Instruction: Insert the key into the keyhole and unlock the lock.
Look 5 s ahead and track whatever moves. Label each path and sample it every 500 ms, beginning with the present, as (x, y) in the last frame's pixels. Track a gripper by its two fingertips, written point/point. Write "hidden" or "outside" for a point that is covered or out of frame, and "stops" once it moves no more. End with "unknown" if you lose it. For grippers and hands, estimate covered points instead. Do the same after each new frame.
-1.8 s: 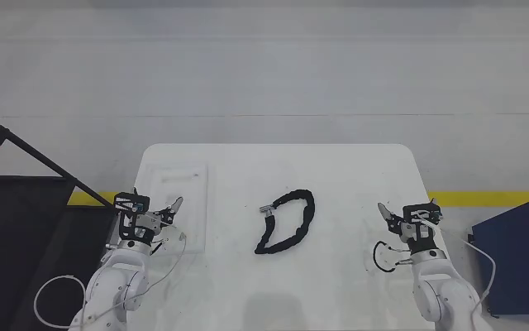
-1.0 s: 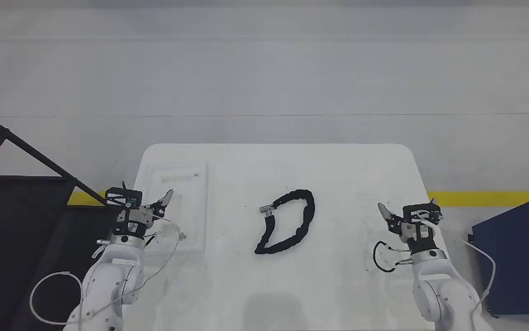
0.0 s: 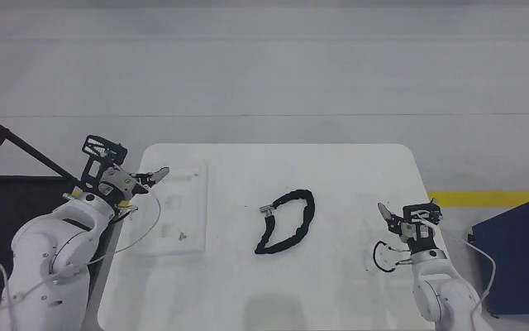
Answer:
robot's left gripper: (120, 148)/(172, 171) (156, 175)/(196, 208) (171, 201)/(203, 239) (177, 213)/(205, 251) (175, 211)/(203, 250) (172, 229)/(206, 259) (171, 235)/(208, 255) (166, 234)/(203, 250) (172, 239)/(198, 248) (178, 234)/(201, 242) (180, 236)/(195, 242)

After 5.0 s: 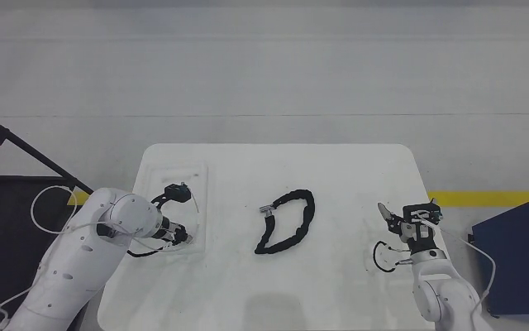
small metal key: hidden hidden (174, 225) (188, 202) (192, 212) (195, 223) stops
robot's left gripper: (180, 236)/(195, 242) (185, 238)/(185, 238) (173, 227)/(173, 227) (185, 197)/(185, 198) (186, 213)/(187, 213) (190, 226)/(190, 226) stops
robot's right gripper: (377, 204)/(430, 198) (377, 204)/(430, 198) (377, 204)/(430, 198) (377, 204)/(430, 198) (377, 204)/(430, 198) (377, 204)/(430, 198) (383, 196)/(439, 189) (360, 167)/(416, 148) (308, 162)/(340, 125) (294, 178)/(311, 137) (295, 179)/(311, 139)

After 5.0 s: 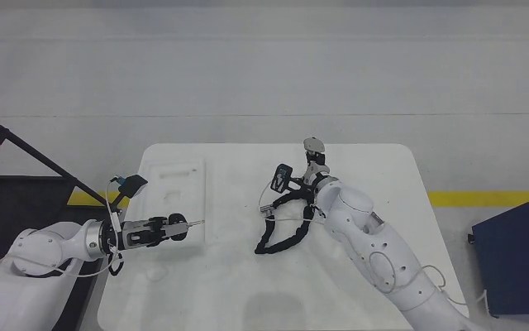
robot's right gripper: (295, 179)/(311, 139) (303, 185)/(308, 137) (294, 199)/(290, 155) (292, 210)/(287, 169) (291, 218)/(286, 181) (288, 210)/(285, 192) (281, 207)/(280, 198) (279, 206)/(278, 203) (278, 205)/(278, 204) (276, 201)/(276, 200) (280, 196)/(280, 194)

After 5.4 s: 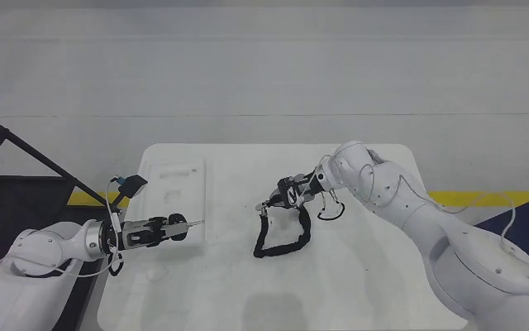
black chain lock: (283, 228) (285, 232) (288, 235) (287, 236) (288, 234) (291, 233) (292, 233) (292, 233) (292, 233) (291, 235) (286, 240)
robot's right gripper: (273, 203)/(272, 201) (276, 214)/(276, 212) (285, 218)/(284, 217) (262, 217)/(261, 216) (275, 208)/(275, 207) (287, 211)/(286, 210) (293, 231)/(284, 192) (294, 236)/(285, 196) (286, 227)/(283, 207) (286, 217)/(286, 216) (273, 213)/(273, 212)

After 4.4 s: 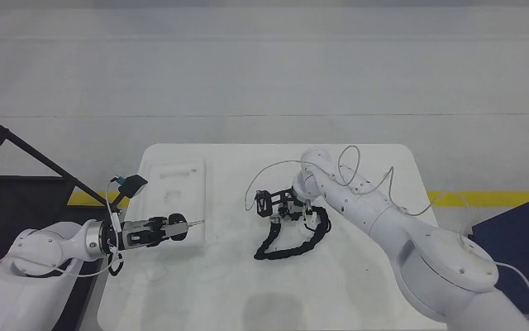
black chain lock: (293, 233) (287, 239) (281, 245) (283, 246) (297, 246) (300, 245) (299, 247) (299, 247) (299, 247) (300, 247) (302, 252)
robot's right gripper: (286, 219)/(285, 214) (276, 212)/(276, 211) (258, 222)/(258, 220) (267, 221)/(267, 220) (285, 222)/(285, 221) (291, 232)/(287, 203) (293, 226)/(291, 207) (294, 233)/(291, 211) (303, 238)/(299, 217) (300, 241)/(297, 226) (299, 228)/(299, 227)

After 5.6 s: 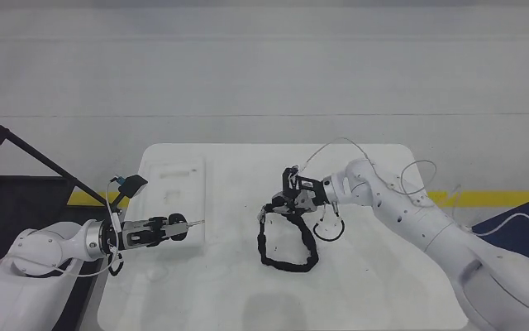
black chain lock: (287, 239) (283, 234) (286, 237) (289, 239) (279, 218) (288, 213) (286, 213) (286, 225) (286, 236) (286, 242) (286, 242)
robot's right gripper: (273, 207)/(273, 206) (274, 200)/(274, 199) (274, 201)/(274, 200) (287, 207)/(287, 206) (283, 185)/(283, 184) (290, 176)/(290, 175) (293, 180)/(293, 179) (272, 203)/(273, 202) (270, 215)/(270, 214) (275, 226)/(282, 202) (277, 234)/(290, 193)

